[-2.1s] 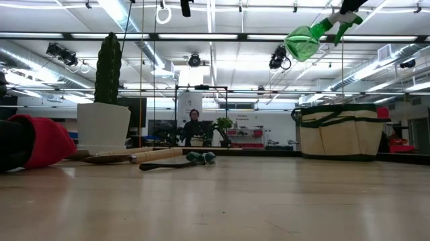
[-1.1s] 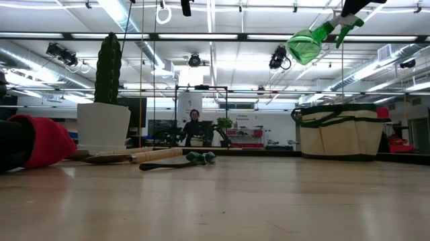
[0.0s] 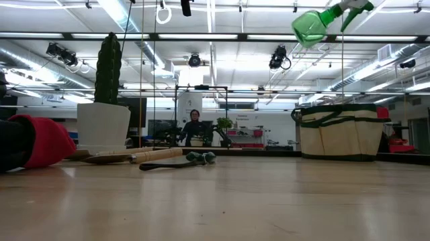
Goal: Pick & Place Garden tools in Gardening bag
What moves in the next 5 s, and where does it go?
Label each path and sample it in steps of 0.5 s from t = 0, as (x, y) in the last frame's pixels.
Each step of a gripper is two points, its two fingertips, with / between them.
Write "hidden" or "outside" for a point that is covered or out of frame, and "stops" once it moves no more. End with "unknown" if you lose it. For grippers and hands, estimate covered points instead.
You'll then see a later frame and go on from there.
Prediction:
green spray bottle: (326, 21) (327, 36) (332, 52) (339, 69) (343, 73) (345, 73) (354, 79) (366, 87) (368, 90) (364, 95) (370, 104)
robot's right gripper: (354, 2)/(356, 5) (353, 10)/(355, 12) (357, 39)/(359, 41) (361, 49)/(363, 50) (363, 51)/(365, 51) (366, 50)/(368, 51) (372, 44)/(374, 45) (391, 66)/(393, 66) (391, 67)/(393, 67) (386, 75)/(387, 75) (388, 82)/(390, 82)

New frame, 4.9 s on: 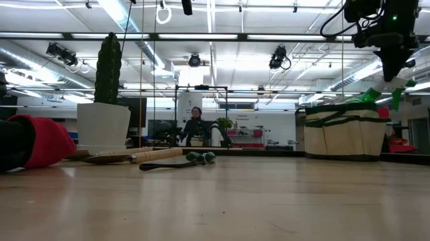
green spray bottle: (370, 104) (365, 110) (359, 118) stops
robot's right gripper: (388, 82)/(390, 82) (387, 82)/(392, 82) (386, 82)/(392, 81) (352, 49)/(358, 52) (322, 22)/(326, 29) outside/(310, 5) outside outside outside outside outside

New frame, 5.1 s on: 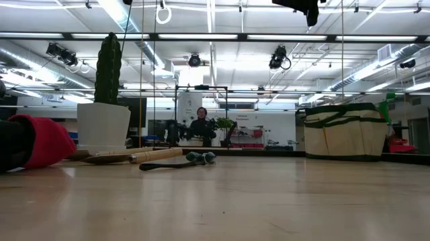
robot's left gripper: outside (153, 2)/outside (150, 34)/(153, 21) (152, 48)/(156, 35) (156, 53)/(160, 41) (162, 80)/(166, 70) (153, 109)/(157, 103) (141, 127)/(144, 123) (136, 132)/(139, 130) (139, 129)/(141, 129) (130, 142)/(131, 143)
robot's right gripper: outside/(273, 1) outside/(273, 5) outside/(273, 5) outside/(273, 6) outside/(273, 6) outside/(273, 6) outside/(274, 11) outside/(274, 12) stops

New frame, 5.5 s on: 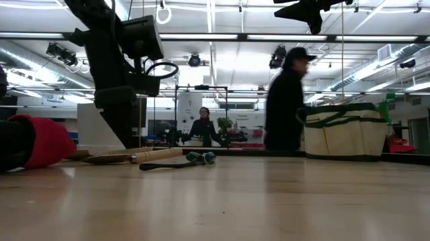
trowel with wooden handle: (105, 154) (105, 154) (105, 154) (105, 154) (105, 154) (105, 153) (104, 149) (112, 128) (147, 95) (177, 58) (190, 34)
robot's left gripper: (128, 145)/(129, 147) (128, 148)/(130, 147) (123, 156)/(125, 156) (122, 160)/(123, 161) (121, 160)/(123, 161) (122, 160)/(123, 160) (122, 156)/(122, 156) (139, 129)/(140, 127) (174, 89)/(175, 84) (199, 47)/(200, 42) (207, 24)/(208, 19)
robot's right gripper: (274, 3)/(275, 15) (274, 3)/(275, 15) (274, 4)/(275, 15) (274, 4)/(275, 16) (274, 4)/(275, 16) (274, 4)/(275, 16) (274, 4)/(275, 16) (274, 4)/(275, 16) (273, 2)/(274, 14) (273, 2)/(274, 14) outside/(273, 5)

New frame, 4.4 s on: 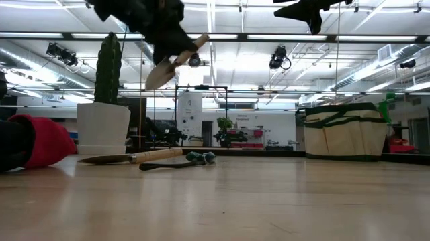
trowel with wooden handle: (174, 64) (189, 36) (196, 25) (197, 21) (198, 17) (199, 14) (200, 11) stops
robot's left gripper: (196, 55)/(196, 50) (206, 26)/(207, 21) (212, 13)/(213, 7) (214, 4)/outside (214, 4)/outside outside stops
robot's right gripper: (273, 2)/(274, 14) outside/(273, 7) outside/(272, 2) outside outside outside outside outside outside outside outside

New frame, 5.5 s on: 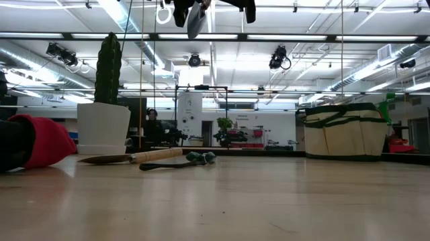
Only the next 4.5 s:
trowel with wooden handle: (200, 11) (199, 11) (199, 11) (199, 11) (205, 11) (219, 11) (231, 17) (241, 30) (253, 44) (265, 59)
robot's right gripper: outside outside outside outside outside outside outside (238, 2)/(240, 6) (247, 22)/(248, 26) (260, 32)/(261, 35)

